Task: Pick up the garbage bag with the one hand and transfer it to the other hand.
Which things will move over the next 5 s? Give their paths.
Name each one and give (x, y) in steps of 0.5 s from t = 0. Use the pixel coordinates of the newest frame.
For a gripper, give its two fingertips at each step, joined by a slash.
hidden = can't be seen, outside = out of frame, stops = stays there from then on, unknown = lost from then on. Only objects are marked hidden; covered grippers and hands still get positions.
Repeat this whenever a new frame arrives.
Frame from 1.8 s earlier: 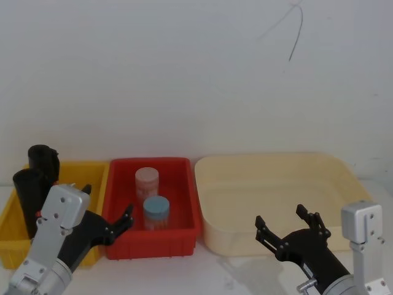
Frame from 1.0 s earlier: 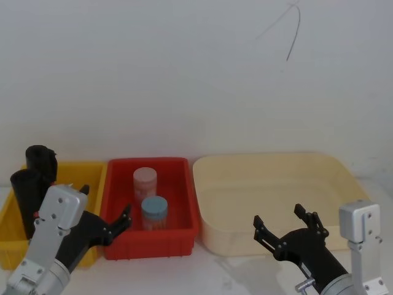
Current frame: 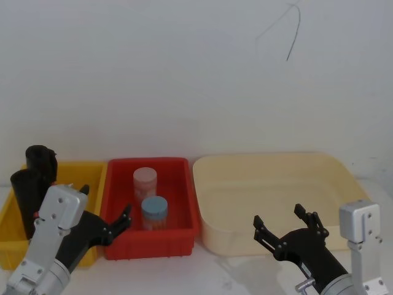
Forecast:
robot's left gripper: (94, 186)/(133, 205) (94, 186)/(133, 205) (94, 185)/(133, 205) (89, 170)/(129, 192) (47, 176)/(91, 197) outside/(43, 208) outside/(31, 189) outside/(31, 175) outside/(34, 175) (20, 169)/(55, 176) (38, 174)/(70, 183)
robot's right gripper: (258, 217)/(297, 205) (258, 217)/(297, 205) (258, 217)/(297, 205) (245, 201)/(285, 189) (204, 191)/(245, 176) (166, 187)/(206, 170) (145, 181)/(184, 163) (140, 181)/(178, 164) (138, 185)/(176, 168) (140, 189)/(177, 173) (139, 194)/(176, 177)

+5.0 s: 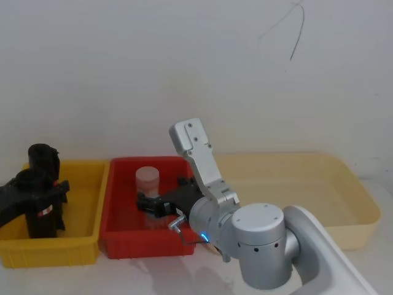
black garbage bag roll: (37, 205) (39, 205) (41, 206) (42, 206) (42, 206) (42, 206) (42, 206) (42, 206) (42, 206) (42, 205) (51, 188)
toothpick jar with blue lid: (156, 216) (156, 216) (156, 216) (156, 216) (156, 216) (156, 216) (156, 216) (156, 216) (156, 215) (157, 214) (162, 198)
robot's left gripper: (38, 174)/(70, 183) (40, 177)/(72, 185) (48, 179)/(67, 184) (50, 180)/(65, 184) (51, 180)/(63, 184) (51, 180)/(63, 183) (51, 180)/(63, 183) (51, 180)/(63, 183) (51, 180)/(63, 183) (51, 180)/(63, 184) (58, 164)/(70, 168)
robot's right gripper: (139, 194)/(176, 177) (138, 192)/(175, 174) (141, 196)/(178, 178) (130, 205)/(165, 186) (130, 201)/(165, 183) (134, 203)/(168, 185) (136, 209)/(169, 191) (137, 214)/(170, 195) (143, 212)/(165, 200) (143, 213)/(165, 200) (146, 198)/(168, 187)

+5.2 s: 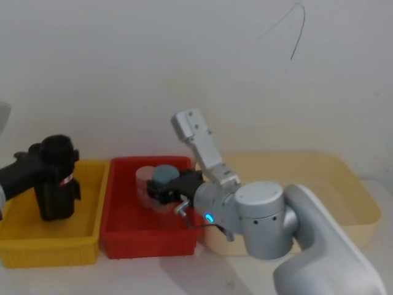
black garbage bag roll: (57, 178) (93, 132) (123, 122) (153, 113) (169, 109) stops
toothpick jar with blue lid: (165, 188) (189, 146) (231, 148) (274, 150) (292, 167) (289, 183) (285, 187) (284, 186) stops
robot's left gripper: (67, 146)/(79, 151) (105, 101)/(117, 109) (139, 84)/(149, 92) (164, 80)/(173, 88) (184, 81)/(192, 89) stops
robot's right gripper: (149, 181)/(172, 170) (173, 138)/(199, 128) (217, 119)/(243, 111) (264, 132)/(289, 127) (283, 148)/(308, 143) (279, 153)/(316, 147) (270, 153)/(307, 145) (242, 157)/(278, 148) (188, 159)/(224, 147) (160, 150)/(197, 139) (158, 137)/(195, 128)

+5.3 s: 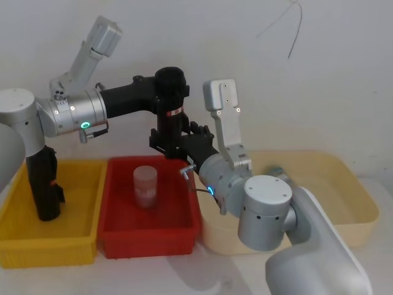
black garbage bag roll: (170, 107) (170, 107) (170, 107) (169, 107) (168, 107) (168, 107) (179, 102) (212, 107) (243, 121) (254, 154) (255, 171)
robot's left gripper: (186, 79)/(193, 87) (186, 79)/(193, 87) (186, 79)/(193, 87) (186, 79)/(193, 87) (186, 79)/(193, 87) (183, 76)/(198, 91) (180, 73)/(200, 94) stops
robot's right gripper: (154, 130)/(192, 122) (150, 120)/(187, 113) (149, 115)/(181, 110) (154, 113)/(175, 110) (154, 113)/(174, 109) (153, 113)/(174, 109) (162, 106)/(182, 103) (197, 108)/(217, 105) (233, 129)/(253, 127) (240, 130)/(268, 127) (239, 130)/(275, 127)

